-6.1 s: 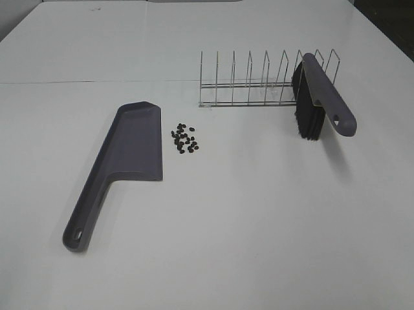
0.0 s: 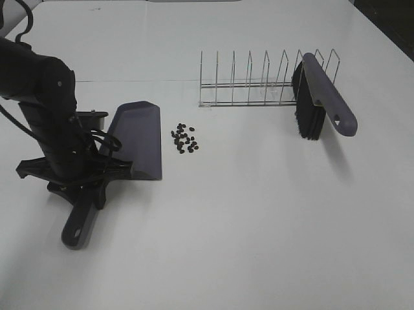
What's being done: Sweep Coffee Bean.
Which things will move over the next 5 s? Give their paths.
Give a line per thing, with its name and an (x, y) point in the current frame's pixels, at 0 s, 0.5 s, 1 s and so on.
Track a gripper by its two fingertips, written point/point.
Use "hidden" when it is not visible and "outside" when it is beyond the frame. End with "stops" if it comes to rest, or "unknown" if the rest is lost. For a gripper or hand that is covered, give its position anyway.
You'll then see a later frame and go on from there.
dark gray dustpan: (121, 161) (121, 160) (121, 160) (121, 159) (121, 158) (120, 158) (120, 157) (120, 156) (121, 152) (110, 124) (111, 130)
left gripper: (77, 206)/(100, 209) (77, 205)/(101, 207) (76, 203)/(102, 205) (76, 202)/(103, 204) (75, 201)/(104, 202) (75, 199)/(104, 201) (75, 198)/(105, 199) (75, 197)/(106, 197) (80, 190)/(103, 191) (69, 164)/(92, 166) (70, 169)/(93, 171)

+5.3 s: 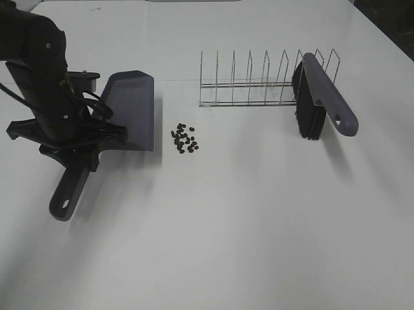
dark gray dustpan: (111, 130) (112, 132) (112, 133) (112, 134) (112, 134) (112, 134) (112, 135) (110, 142) (117, 160) (124, 172) (124, 172)
gray hand brush with black bristles: (319, 99) (319, 99) (319, 99) (319, 99) (320, 99) (326, 94) (343, 53) (362, 47) (352, 80) (310, 117) (249, 145)
left gripper: (70, 169)/(93, 171) (70, 170)/(93, 172) (70, 171)/(94, 173) (71, 172)/(94, 174) (71, 172)/(94, 174) (71, 172)/(94, 174) (71, 172)/(94, 175) (68, 178)/(92, 181) (76, 196)/(98, 199) (83, 209)/(105, 212) (83, 209)/(105, 212)
right gripper: outside outside (300, 61)/(343, 56) (301, 74)/(335, 72) (304, 85)/(328, 84) (308, 88)/(328, 85) (323, 48)/(344, 44) (341, 44)/(365, 39) (328, 76)/(353, 71) (284, 115)/(306, 109) (223, 149)/(242, 140)

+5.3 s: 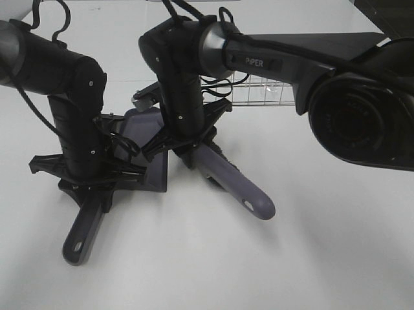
gray hand brush with black bristles: (211, 159) (181, 148) (196, 81) (312, 46) (300, 84) (266, 120) (206, 142) (225, 96) (258, 58) (373, 75) (361, 102)
right gripper: (190, 167)/(208, 156) (160, 148)/(179, 137) (169, 78)/(191, 68) (282, 43)/(306, 37) (271, 81)/(294, 75) (238, 119)/(260, 111) (182, 145)/(201, 134) (199, 95)/(220, 85) (230, 55)/(253, 47) (349, 77)/(374, 71) (339, 102)/(363, 95)

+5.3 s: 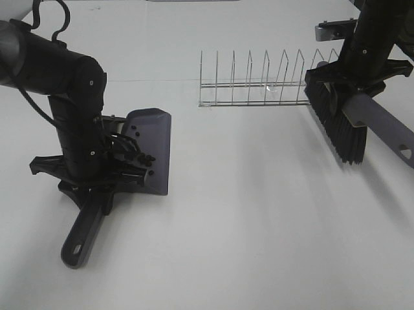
dark gray dustpan: (125, 174) (125, 174) (127, 174) (131, 173) (135, 172) (139, 172) (143, 172) stops
gray hand brush with black bristles: (355, 116) (349, 106) (342, 105) (332, 101) (323, 98) stops
dark coffee beans: (137, 154) (137, 154) (138, 154) (141, 154) (144, 154) (147, 154) (150, 154) stops
left gripper: (83, 211)/(106, 215) (83, 211)/(106, 215) (85, 210)/(108, 215) (89, 210)/(112, 214) (93, 209)/(117, 213) (95, 208)/(127, 210) (97, 207)/(139, 208) (80, 151)/(124, 156) (10, 58)/(58, 65) outside outside
right gripper: (334, 115)/(357, 108) (326, 103)/(349, 98) (319, 99)/(345, 94) (310, 90)/(345, 86) (300, 80)/(345, 78) (295, 74)/(343, 73) (290, 69)/(341, 70) (299, 32)/(354, 33) (342, 56)/(404, 56) outside outside

